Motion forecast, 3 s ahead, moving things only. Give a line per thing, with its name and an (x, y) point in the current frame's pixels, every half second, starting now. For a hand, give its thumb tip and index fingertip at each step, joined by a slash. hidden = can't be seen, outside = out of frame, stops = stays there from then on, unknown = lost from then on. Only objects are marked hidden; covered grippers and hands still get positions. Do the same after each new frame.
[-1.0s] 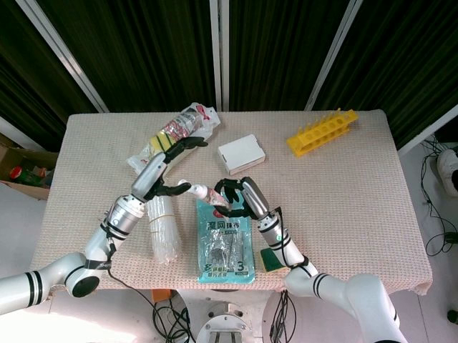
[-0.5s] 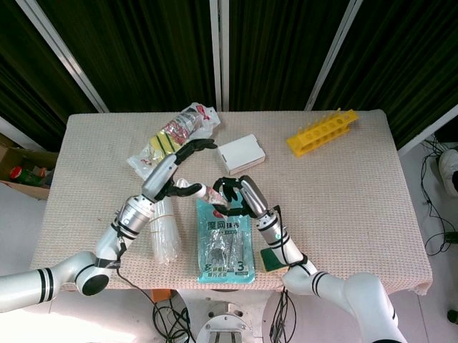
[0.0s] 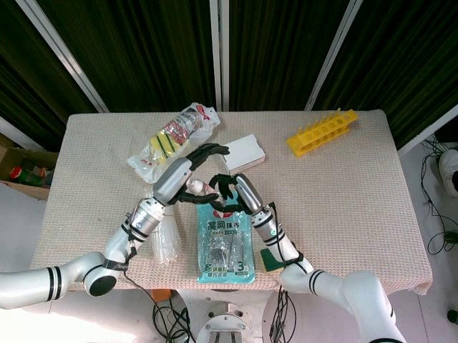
pink and white tube with flip cap: (205, 194) (203, 194) (201, 195) (201, 196) (202, 197) (204, 199) (248, 191)
left robot hand: (218, 196)/(229, 152) (223, 203)/(231, 156) (223, 210)/(231, 164) (222, 212)/(231, 168) (222, 214)/(230, 171) (220, 204)/(225, 159) (131, 168)/(130, 129)
right robot hand: (213, 204)/(212, 187) (210, 207)/(208, 188) (210, 208)/(205, 190) (210, 209)/(204, 190) (209, 209)/(205, 191) (211, 210)/(209, 194) (252, 199)/(250, 184)

